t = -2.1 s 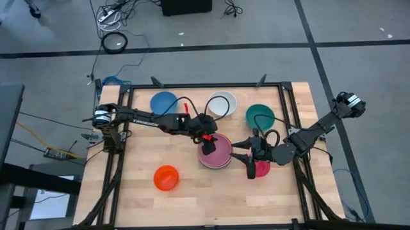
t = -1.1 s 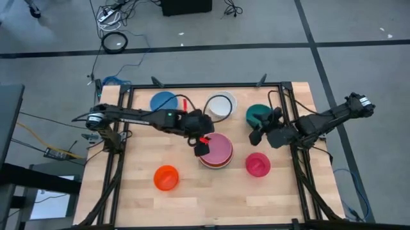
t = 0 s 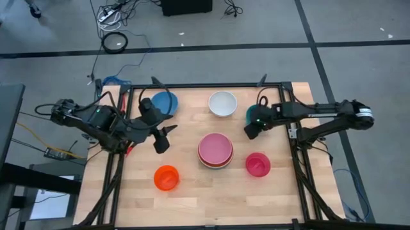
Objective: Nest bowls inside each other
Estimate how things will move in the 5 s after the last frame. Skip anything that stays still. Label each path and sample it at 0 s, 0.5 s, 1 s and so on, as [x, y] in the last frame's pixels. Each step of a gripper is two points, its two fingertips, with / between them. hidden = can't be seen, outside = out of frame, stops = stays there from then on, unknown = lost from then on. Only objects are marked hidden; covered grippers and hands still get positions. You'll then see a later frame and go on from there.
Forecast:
teal bowl: [260, 118] [260, 118] [263, 119] [245, 124] [227, 129] [219, 133] [218, 142] [213, 150] stops
robot's left gripper: [173, 117]/[177, 125] [173, 117]/[177, 125] [173, 117]/[177, 125] [170, 115]/[174, 124] [166, 113]/[170, 121] [156, 110]/[162, 118] [151, 106]/[157, 113] [151, 106]/[157, 113] [149, 111]/[155, 117] stops
robot's right gripper: [251, 128]/[256, 125] [252, 127]/[256, 124] [252, 127]/[252, 127] [247, 127]/[247, 127] [226, 139]/[226, 139] [217, 148]/[217, 148] [216, 154]/[216, 154] [216, 159]/[217, 154] [218, 151]/[219, 145] [218, 157]/[220, 151] [221, 159]/[223, 154]

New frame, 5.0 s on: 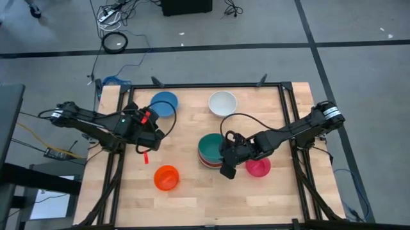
blue bowl: [164, 104] [164, 104] [164, 104] [164, 104] [164, 104] [164, 104] [164, 104] [165, 104] [176, 106] [189, 118] [202, 132]
robot's left gripper: [150, 112]/[156, 118] [150, 112]/[156, 118] [151, 112]/[156, 118] [152, 108]/[157, 114] [163, 109]/[166, 115] [166, 113]/[167, 118] [167, 113]/[168, 118] [169, 116]/[169, 116] [177, 119]/[177, 119] [199, 136]/[199, 136] [205, 152]/[205, 152]
robot's right gripper: [221, 159]/[223, 154] [223, 159]/[225, 154] [212, 163]/[213, 157] [222, 139]/[224, 133] [231, 139]/[233, 132] [231, 142]/[232, 135] [231, 142]/[232, 136] [231, 142]/[233, 136] [236, 134]/[239, 128] stops

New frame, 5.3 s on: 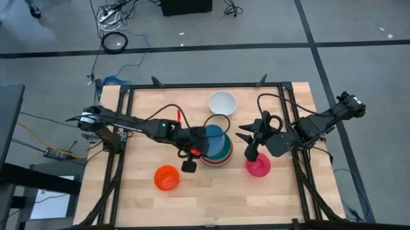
robot's left gripper: [207, 156]/[207, 156] [209, 154]/[209, 158] [212, 150]/[210, 159] [193, 137]/[193, 146] [203, 145]/[202, 155] [206, 150]/[206, 159] [207, 154]/[207, 162] [191, 136]/[192, 144] [178, 130]/[179, 138] stops
robot's right gripper: [236, 134]/[239, 128] [236, 136]/[239, 130] [239, 128]/[242, 123] [239, 107]/[243, 103] [230, 105]/[233, 102] [231, 102]/[235, 99] [231, 103]/[235, 100] [236, 95]/[240, 92] [230, 101]/[234, 99] stops

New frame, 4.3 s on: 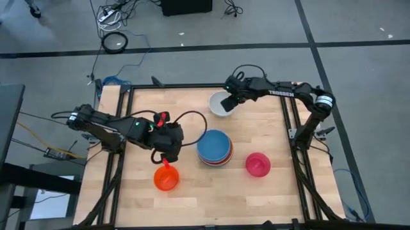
white bowl: [222, 103] [222, 104] [222, 104] [222, 105] [222, 107] [227, 114] [222, 133] [215, 141] stops
robot's left gripper: [176, 131]/[177, 139] [176, 132]/[177, 140] [176, 132]/[178, 140] [176, 132]/[178, 140] [174, 131]/[176, 139] [171, 128]/[173, 136] [172, 127]/[174, 135] [172, 127]/[174, 135] [171, 133]/[173, 141] [165, 138]/[167, 145] [166, 138]/[168, 146]
robot's right gripper: [233, 101]/[237, 99] [233, 102]/[237, 99] [233, 103]/[237, 101] [233, 106]/[236, 104] [231, 101]/[231, 101] [232, 99]/[232, 99] [228, 123]/[228, 123] [222, 131]/[222, 130] [222, 130]/[225, 125] [219, 122]/[221, 119] [221, 127]/[223, 123]

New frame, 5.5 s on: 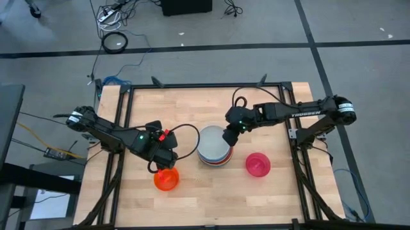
small orange bowl: [167, 178] [167, 178] [167, 178] [167, 178] [167, 178] [167, 178] hidden [167, 178] [167, 178] [177, 164] [189, 147]
robot's left gripper: [166, 138]/[168, 146] [181, 139]/[183, 147] [199, 125]/[200, 133] [201, 127]/[202, 134] [199, 131]/[201, 138] [185, 141]/[186, 148] [172, 174]/[173, 181] [171, 184]/[172, 192] [171, 186]/[172, 192] [171, 189]/[171, 189] [189, 164]/[189, 164]
robot's right gripper: [224, 132]/[227, 128] [213, 124]/[215, 121] [218, 125]/[219, 121] [230, 121]/[231, 117] [230, 122]/[231, 118] [235, 124]/[236, 120] [240, 127]/[241, 123] [240, 132]/[241, 128] stops

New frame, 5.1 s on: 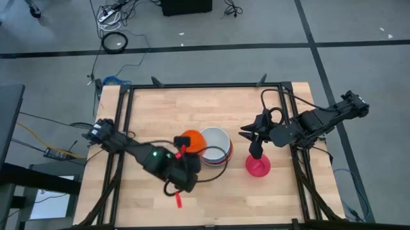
small orange bowl: [192, 144] [206, 137] [211, 139] [214, 143] stops
small magenta bowl: [258, 165] [258, 165] [258, 165] [258, 165] [258, 165] [258, 165] [259, 163] [261, 160] [263, 159] [260, 153] [255, 148]
robot's left gripper: [194, 159]/[194, 159] [207, 150]/[207, 150] [210, 150]/[210, 150] [212, 149]/[211, 152] [198, 142]/[197, 147] [185, 139]/[186, 145] [181, 143]/[182, 149] stops
robot's right gripper: [240, 133]/[241, 129] [240, 135]/[241, 131] [240, 135]/[241, 131] [240, 135]/[241, 131] [253, 139]/[255, 136] [261, 177]/[263, 174] [261, 176]/[262, 172] [262, 174]/[263, 170] [261, 172]/[262, 170] [260, 167]/[260, 167] [247, 155]/[247, 155]

